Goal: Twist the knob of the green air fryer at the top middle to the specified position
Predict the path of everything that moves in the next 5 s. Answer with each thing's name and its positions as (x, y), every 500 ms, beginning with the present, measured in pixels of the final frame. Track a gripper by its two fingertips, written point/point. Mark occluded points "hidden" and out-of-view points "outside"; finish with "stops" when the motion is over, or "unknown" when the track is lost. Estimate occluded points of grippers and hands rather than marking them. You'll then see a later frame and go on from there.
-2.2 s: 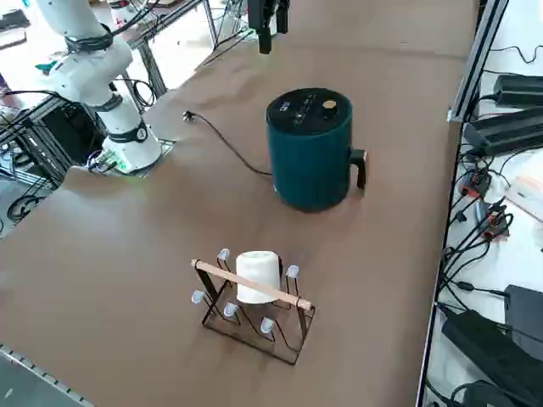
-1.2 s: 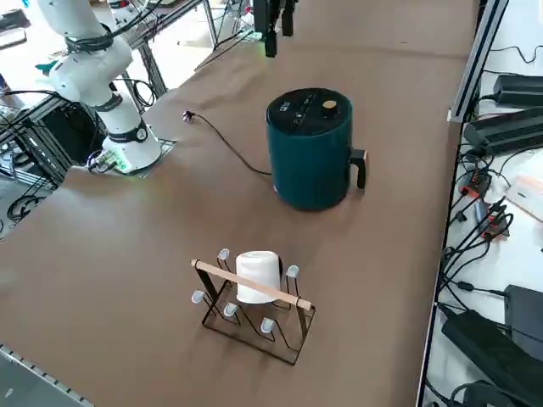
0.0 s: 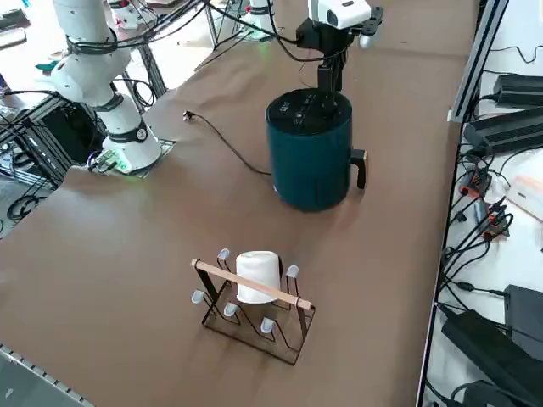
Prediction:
black robot gripper: (327, 114)/(336, 91) (327, 117)/(335, 97) (324, 116)/(333, 97) (322, 116)/(332, 97) (321, 116)/(331, 97) (320, 115)/(330, 97) (321, 115)/(331, 97) (323, 114)/(332, 98) stops

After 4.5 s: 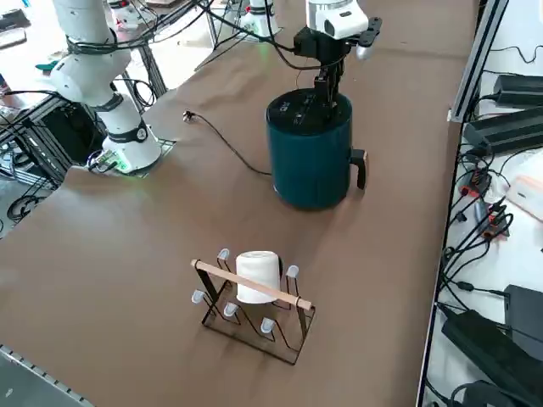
black robot gripper: (326, 114)/(333, 102) (326, 114)/(333, 102) (328, 115)/(332, 102) (330, 115)/(330, 102) (332, 115)/(328, 102) (334, 115)/(326, 102) (336, 114)/(325, 102) (337, 114)/(323, 101) (332, 101)/(321, 86) (323, 84)/(320, 66) (311, 67)/(315, 48)

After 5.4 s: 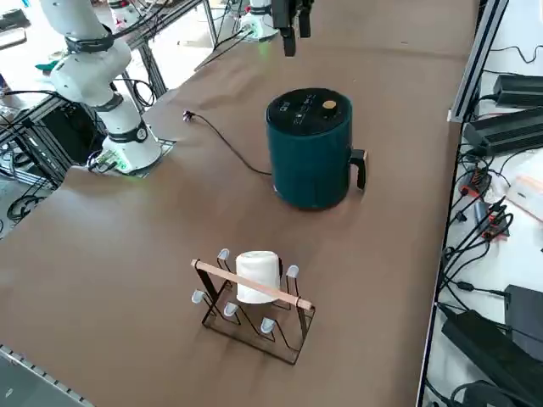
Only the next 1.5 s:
black robot gripper: (290, 56)/(305, 37) (264, 50)/(282, 31) (254, 48)/(274, 28) (252, 47)/(272, 27)

